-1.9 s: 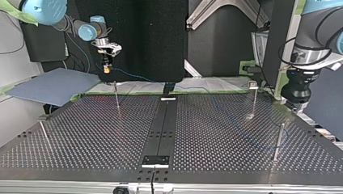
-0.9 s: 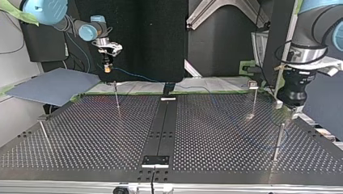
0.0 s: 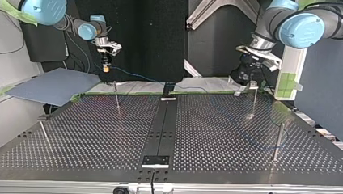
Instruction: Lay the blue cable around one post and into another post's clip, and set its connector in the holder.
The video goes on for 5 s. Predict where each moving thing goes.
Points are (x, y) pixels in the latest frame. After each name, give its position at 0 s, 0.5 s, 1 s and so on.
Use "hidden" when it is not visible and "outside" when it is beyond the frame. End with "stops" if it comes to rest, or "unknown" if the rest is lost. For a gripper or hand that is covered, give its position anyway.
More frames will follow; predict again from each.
robot's left gripper: (233, 90) (231, 99) (235, 104) (232, 100) (217, 84) (207, 75) (198, 71) (183, 62) (171, 51) (163, 50) (157, 60)
robot's right gripper: (107, 68) (100, 67) (100, 70) (102, 68) (103, 68) (103, 68) (104, 68) (105, 68) (105, 69) (106, 69) (109, 68)

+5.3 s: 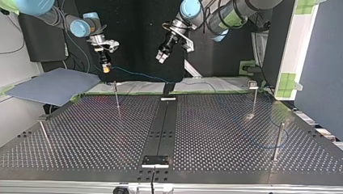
robot's left gripper: (160, 60) (159, 58) (161, 59) (160, 58) (160, 57) (159, 56) (155, 54) (150, 53) (148, 55) (147, 62) (144, 71)
robot's right gripper: (108, 68) (105, 68) (105, 68) (105, 69) (99, 73) (100, 74) (101, 74) (101, 74) stops

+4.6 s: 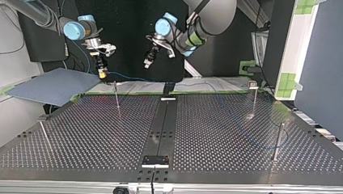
robot's left gripper: (146, 65) (143, 72) (137, 80) (140, 78) (144, 79) (146, 84) (144, 82) stops

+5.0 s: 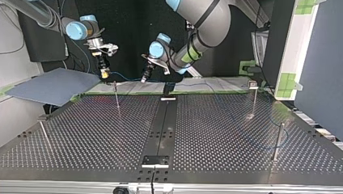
blue cable: (218, 101) (216, 102) (212, 102) (209, 102) (209, 102) (211, 103) stops
robot's left gripper: (143, 81) (139, 78) (133, 77) (126, 73) (126, 74) (129, 77) (131, 79) (130, 81) (131, 82) (132, 84) (132, 86)
robot's right gripper: (106, 74) (106, 72) (105, 70) (101, 72) (101, 72) (98, 74) (95, 76) (93, 77) (91, 78) (90, 79) (89, 81)

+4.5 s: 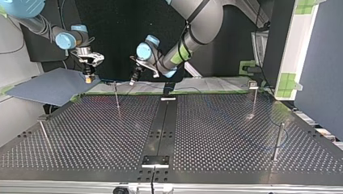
robot's left gripper: (132, 84) (132, 86) (133, 88) (133, 89) (132, 87) (131, 86) (128, 83) (120, 78) (119, 77) (119, 77) (124, 78)

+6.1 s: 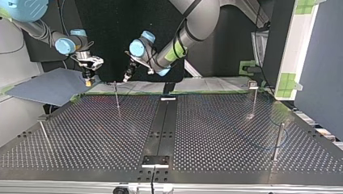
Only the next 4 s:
robot's left gripper: (126, 79) (125, 79) (118, 74) (128, 78) (141, 82) (147, 77) (154, 70) (163, 60) (170, 49)

